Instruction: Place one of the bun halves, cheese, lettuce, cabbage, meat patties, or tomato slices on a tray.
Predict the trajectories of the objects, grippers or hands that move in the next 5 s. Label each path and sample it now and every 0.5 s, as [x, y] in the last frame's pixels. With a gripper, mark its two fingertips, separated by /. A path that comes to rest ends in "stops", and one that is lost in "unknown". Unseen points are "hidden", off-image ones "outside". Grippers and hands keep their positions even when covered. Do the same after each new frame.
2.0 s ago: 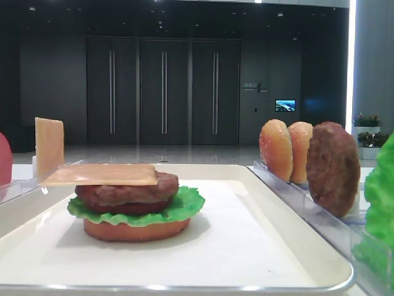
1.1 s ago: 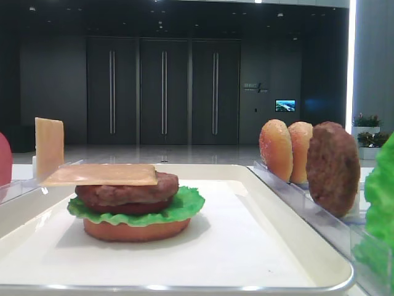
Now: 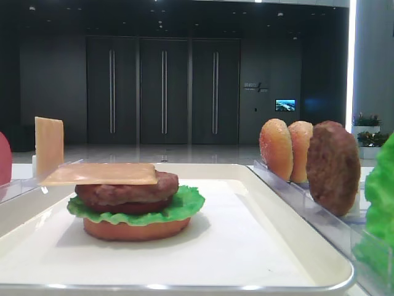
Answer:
sesame top bun half: [276, 151] [276, 151] [276, 151] [276, 151] [276, 151] [276, 151] [276, 151] [276, 151] [275, 142] [269, 107] [233, 106]
robot's right gripper: outside [308, 70]/[327, 70] [250, 89]/[273, 90] [250, 122]/[273, 121] [250, 123]/[273, 121] [255, 114]/[279, 112] [265, 114]/[288, 111] [258, 130]/[281, 128] [266, 131]/[281, 129] [253, 74]/[268, 76] [219, 86]/[240, 91]

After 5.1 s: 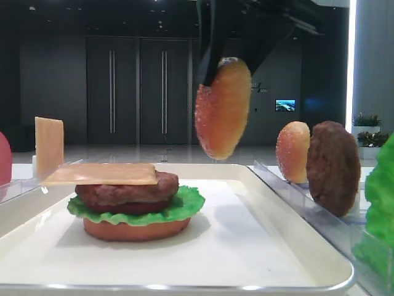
sesame top bun half: [223, 109] [95, 42] [98, 113] [101, 141] [113, 149] [120, 157] stops
robot's right gripper: [199, 79]/[221, 86] [101, 10]/[119, 33] [104, 101]/[123, 118] [106, 113]/[125, 130] [134, 110]/[163, 138] [197, 58]/[226, 73] outside outside stops

